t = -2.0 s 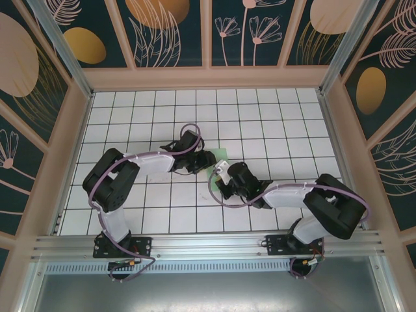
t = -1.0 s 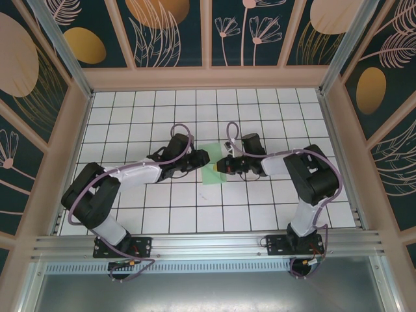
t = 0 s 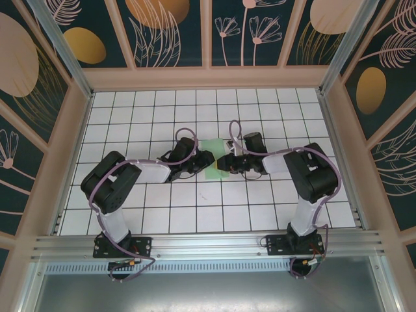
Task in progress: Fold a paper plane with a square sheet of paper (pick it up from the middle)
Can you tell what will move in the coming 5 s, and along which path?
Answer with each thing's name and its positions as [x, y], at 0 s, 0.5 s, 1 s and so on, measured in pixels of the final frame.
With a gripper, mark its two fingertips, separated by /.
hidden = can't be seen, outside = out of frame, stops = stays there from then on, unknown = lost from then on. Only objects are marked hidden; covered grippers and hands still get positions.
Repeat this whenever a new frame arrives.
light green paper: [215, 159] [212, 163] [209, 168] [211, 168] [215, 164] [216, 162] [219, 161] stops
robot's left gripper: [209, 162]/[214, 159] [208, 164]/[214, 160] [197, 158]/[205, 153] [193, 165]/[198, 162] [206, 173]/[207, 172] [207, 176]/[208, 176] [209, 174]/[209, 174] [209, 173]/[210, 173] stops
robot's right gripper: [214, 166]/[217, 168] [218, 165]/[219, 165] [212, 165]/[212, 165] [208, 170]/[209, 170] [213, 168]/[213, 168] [213, 167]/[213, 168] [219, 163]/[220, 163] [222, 162]/[222, 162] [225, 162]/[225, 162] stops

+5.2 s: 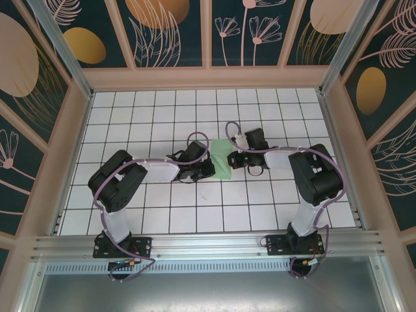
robot's left gripper: [212, 172]/[213, 172] [212, 172]/[214, 171] [212, 166]/[216, 164] [221, 159]/[223, 158] [222, 161]/[224, 160] [221, 164]/[223, 163] stops
robot's right gripper: [228, 161]/[228, 160] [228, 161]/[228, 161] [228, 161]/[229, 160] [228, 161]/[229, 160] [228, 160]/[229, 160] [228, 160]/[228, 160] [228, 160]/[228, 160] [228, 160]/[228, 160] [228, 158]/[230, 157] [229, 153]/[229, 154] [224, 169]/[225, 169]

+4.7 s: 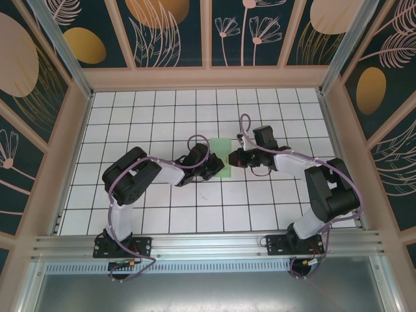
robot's right gripper: [227, 161]/[227, 161] [225, 173]/[225, 173] [227, 175]/[227, 175] stops

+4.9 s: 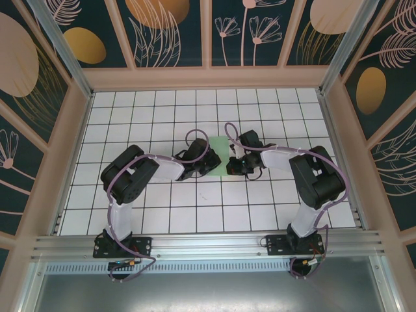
robot's left gripper: [218, 161]/[218, 161] [212, 157]/[213, 156] [206, 153]/[207, 152] [206, 144]/[207, 144] [221, 161]/[221, 161] [220, 161]/[220, 161] [220, 161]/[220, 161] [220, 161]/[220, 161] [219, 161]/[220, 161] [220, 161]/[220, 161] [218, 154]/[220, 153]
robot's right gripper: [229, 173]/[229, 173] [229, 173]/[229, 173] [229, 173]/[229, 173] [228, 173]/[229, 173] [228, 172]/[229, 172] [225, 173]/[225, 173] [223, 173]/[223, 173] [226, 174]/[227, 174] [228, 175]/[229, 176] [235, 173]/[237, 174] [229, 156]/[236, 159]

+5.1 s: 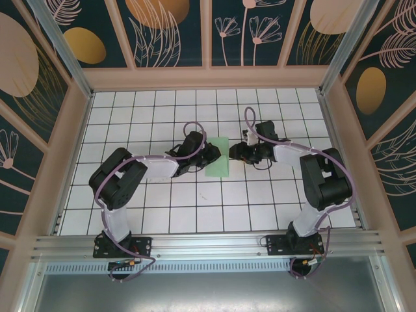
light green paper: [217, 157] [217, 157] [217, 157] [217, 157] [217, 158] [216, 159] [216, 159] [216, 160] [216, 160] [215, 161] [224, 162]
robot's left gripper: [218, 154]/[219, 153] [217, 157]/[218, 157] [216, 158]/[218, 158] [216, 161]/[217, 160] [216, 162]/[217, 162] [216, 164]/[217, 164] [216, 165]/[217, 164] [216, 165]/[217, 165] [216, 165]/[217, 165] [215, 166]/[217, 165] [204, 155]/[207, 152]
robot's right gripper: [229, 155]/[235, 158] [228, 155]/[235, 157] [227, 155]/[235, 157] [226, 157]/[234, 160] [224, 159]/[231, 162] [222, 158]/[228, 160] [222, 158]/[228, 161] [222, 160]/[227, 162] [224, 162]/[227, 163] [225, 163]/[226, 163] [236, 152]/[237, 152]

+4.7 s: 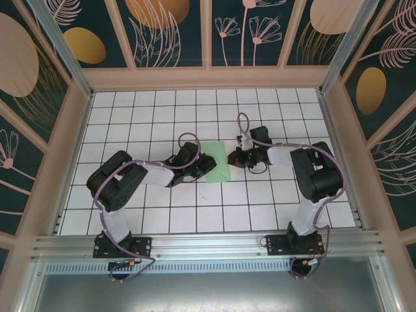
light green paper: [215, 162] [230, 162] [239, 164] [239, 168] [238, 171] [236, 173] [237, 172] [236, 172] [235, 171] [243, 158] hidden
robot's left gripper: [213, 165]/[215, 164] [194, 151]/[198, 148] [203, 154]/[207, 151] [237, 167]/[239, 166] [236, 171]/[238, 170] [235, 172]/[237, 171] [235, 171]/[237, 171] [235, 171]/[237, 170] [235, 171]/[237, 170] [229, 165]/[234, 162] [176, 147]/[183, 141]
robot's right gripper: [227, 162]/[227, 162] [246, 142]/[247, 142] [239, 163]/[243, 164] [252, 170]/[258, 174] [245, 172]/[253, 177] [244, 172]/[251, 176] [243, 169]/[248, 173] [240, 166]/[245, 170] [239, 174]/[243, 177] [245, 170]/[245, 170] [250, 147]/[250, 147]

